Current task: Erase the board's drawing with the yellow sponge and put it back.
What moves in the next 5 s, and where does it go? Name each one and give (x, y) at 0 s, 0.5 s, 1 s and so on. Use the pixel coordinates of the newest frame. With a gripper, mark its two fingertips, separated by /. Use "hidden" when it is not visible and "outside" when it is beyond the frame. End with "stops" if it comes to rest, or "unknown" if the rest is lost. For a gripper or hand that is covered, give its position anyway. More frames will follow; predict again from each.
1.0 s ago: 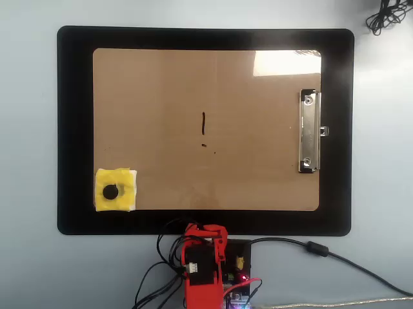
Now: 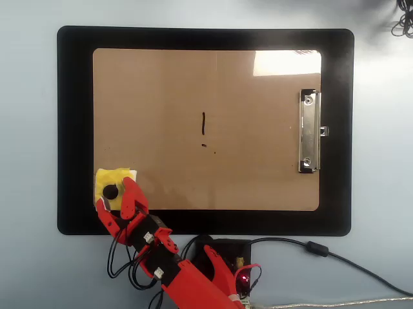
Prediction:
yellow sponge with black knob: (116, 190) (116, 190) (116, 190) (122, 187) (137, 179) (202, 168) (207, 150) (206, 135) (200, 115) (187, 154) (201, 171)
red robot gripper: (101, 199)/(127, 179) (100, 201)/(123, 180) (100, 199)/(121, 179) (107, 193)/(127, 175) (124, 182)/(143, 170) (190, 162)/(212, 162) (196, 145)/(217, 145) (197, 130)/(217, 131) (189, 111)/(210, 111) (174, 149)/(197, 147) (191, 165)/(211, 165)

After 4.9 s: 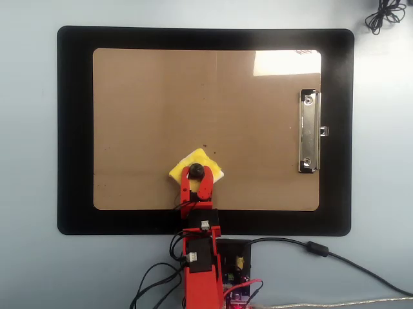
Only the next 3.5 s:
yellow sponge with black knob: (196, 173) (221, 164) (179, 170) (136, 177) (103, 182) (102, 179) (102, 177) (102, 176)
red robot gripper: (186, 167)/(206, 167) (212, 157)/(231, 160) (167, 167)/(186, 164) (122, 177)/(141, 167) (94, 189)/(112, 174) (134, 205)/(149, 196) (174, 221)/(185, 219) (197, 230)/(206, 232)

